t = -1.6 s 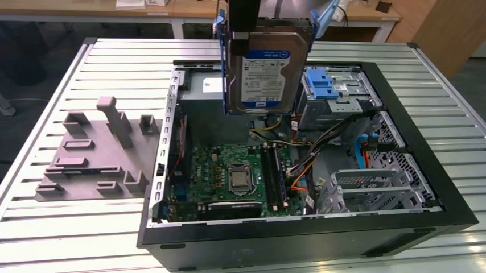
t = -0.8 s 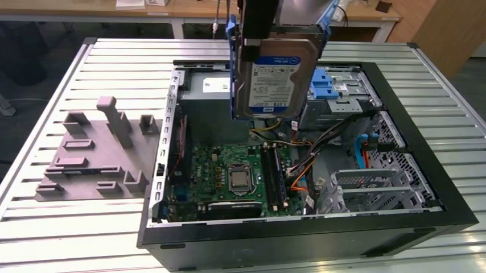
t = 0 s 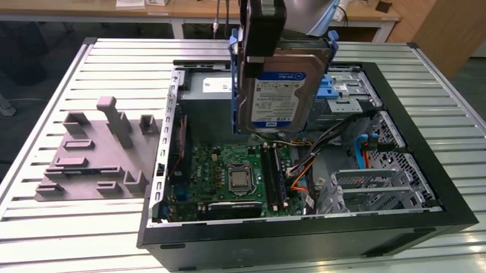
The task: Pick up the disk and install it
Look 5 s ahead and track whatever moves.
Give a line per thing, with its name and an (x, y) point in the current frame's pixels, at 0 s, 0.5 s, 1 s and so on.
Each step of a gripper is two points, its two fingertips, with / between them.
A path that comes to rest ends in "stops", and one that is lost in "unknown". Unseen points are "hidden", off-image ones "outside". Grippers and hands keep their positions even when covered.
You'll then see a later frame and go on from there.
hard disk in blue caddy: (279, 86) (285, 93) (290, 100) (296, 107) (301, 113) (307, 116) (312, 119) (318, 122) (325, 125) (332, 128) (339, 132)
black Robotiq gripper: (254, 75)/(253, 67) (259, 83)/(258, 74) (265, 90)/(264, 81) (271, 98)/(270, 88) (277, 105)/(275, 95) (281, 108)/(280, 98) (286, 111)/(284, 102) (291, 115)/(289, 105) (299, 118)/(297, 109) (306, 122)/(304, 113) (314, 126)/(311, 116)

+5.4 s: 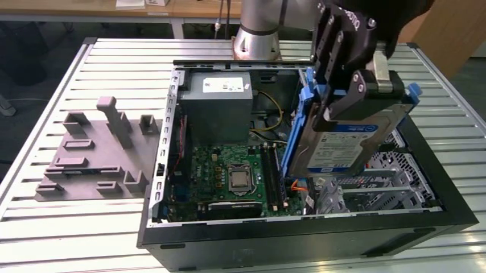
hard disk in blue caddy: (344, 134) (357, 135) (370, 136) (380, 136) (385, 136) (392, 137) (398, 138) (400, 140) (401, 142) (401, 144) (400, 146)
black Robotiq gripper: (320, 129)/(317, 119) (336, 130)/(332, 120) (353, 131)/(349, 121) (367, 132)/(362, 122) (372, 132)/(367, 122) (380, 133)/(376, 123) (388, 134)/(384, 124) (390, 136)/(386, 126) (391, 138)/(387, 128) (392, 140)/(387, 130) (391, 142)/(386, 132)

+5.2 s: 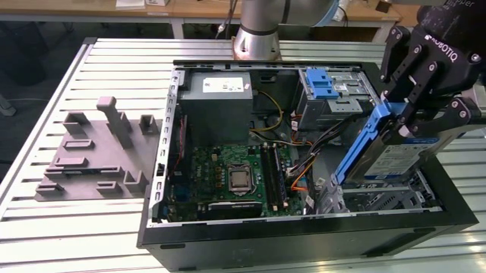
hard disk in blue caddy: (400, 146) (398, 149) (397, 152) (394, 156) (391, 159) (388, 163) (386, 167) (383, 170) (382, 171) (377, 177) (365, 193)
black Robotiq gripper: (390, 143)/(386, 133) (389, 145)/(384, 135) (388, 148)/(383, 138) (385, 151)/(381, 141) (383, 154)/(379, 145) (380, 158)/(376, 149) (377, 162)/(374, 152) (375, 165)/(371, 156) (374, 166)/(370, 157) (373, 167)/(368, 155) (373, 169)/(362, 148)

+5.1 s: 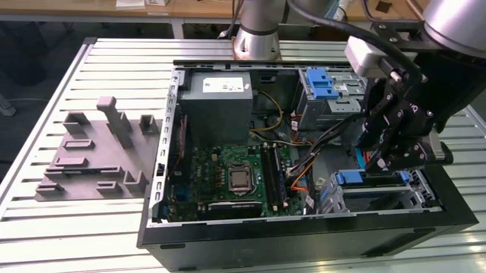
black Robotiq gripper: (373, 170)/(361, 147) (366, 168)/(360, 154) (363, 166)/(359, 158) (361, 165)/(358, 159) (361, 165)/(358, 159) (361, 165)/(358, 159) (365, 165)/(362, 159) (379, 165)/(375, 158) (391, 164)/(387, 157) (397, 159)/(393, 152) (398, 155)/(394, 149)

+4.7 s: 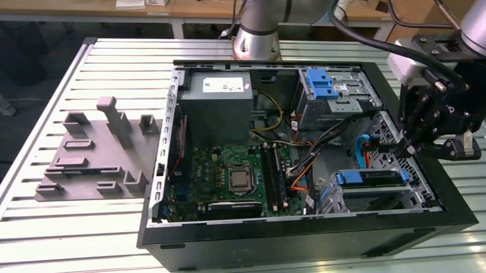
black Robotiq gripper: (399, 157)/(396, 150) (396, 154)/(392, 148) (394, 152)/(390, 146) (392, 151)/(387, 143) (390, 150)/(384, 141) (388, 149)/(381, 139) (385, 149)/(379, 138) (384, 150)/(378, 139) (384, 151)/(377, 140) stops

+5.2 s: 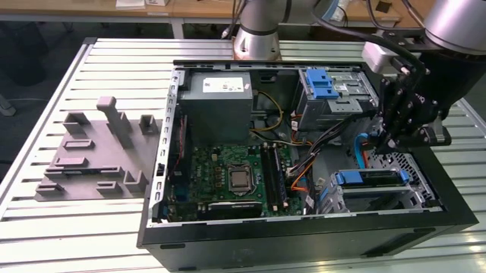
black SATA cable connector: (384, 149) (384, 153) (384, 157) (384, 162) (386, 166) (387, 169) stops
black Robotiq gripper: (381, 152)/(377, 145) (382, 156)/(378, 149) (382, 160)/(378, 153) (383, 164)/(379, 157) (384, 168)/(380, 161) (385, 170)/(381, 164) stops

